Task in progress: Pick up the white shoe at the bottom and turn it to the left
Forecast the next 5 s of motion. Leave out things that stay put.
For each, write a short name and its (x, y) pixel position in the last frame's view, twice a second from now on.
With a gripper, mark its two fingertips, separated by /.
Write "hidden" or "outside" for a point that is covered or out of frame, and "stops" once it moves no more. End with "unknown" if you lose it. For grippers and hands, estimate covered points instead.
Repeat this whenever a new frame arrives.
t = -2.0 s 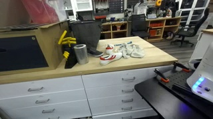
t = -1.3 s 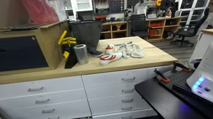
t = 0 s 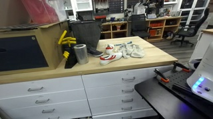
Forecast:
gripper: (156, 15)/(146, 13) (153, 18)/(143, 16) (139, 27)/(127, 25) (134, 32)/(121, 31) (132, 35)/(120, 33) (123, 40)/(112, 38) (117, 44)/(106, 41) (115, 44)/(106, 41) (114, 46)/(105, 43) (115, 48)/(105, 46) (110, 55)/(101, 51)

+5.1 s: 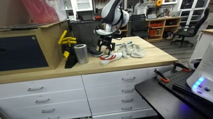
white sneaker with red stripes: (111, 59) (111, 59) (111, 59) (111, 59) (111, 59) (109, 59) (104, 61) (104, 58) (105, 54) (102, 52) (101, 53)
gripper: (109, 55)/(100, 51) (107, 54)/(99, 51) (106, 55)/(99, 52) (104, 56)/(97, 53) (104, 60)/(100, 58) (101, 61)/(101, 60) (95, 65)/(94, 65) (102, 62)/(101, 62) (107, 56)/(106, 56) (106, 53)/(105, 53) (107, 54)/(107, 55)

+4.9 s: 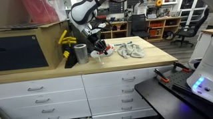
white sneaker with red stripes: (101, 53) (100, 55) (101, 60) stops
gripper: (107, 54)/(107, 54) (104, 56)/(104, 57) (102, 53)/(98, 57) (107, 44)/(98, 48) (117, 41)/(107, 42) (125, 41)/(114, 41) (125, 40)/(115, 39) (126, 33)/(116, 32) (133, 25)/(122, 26) (143, 26)/(133, 29) (152, 26)/(142, 30)

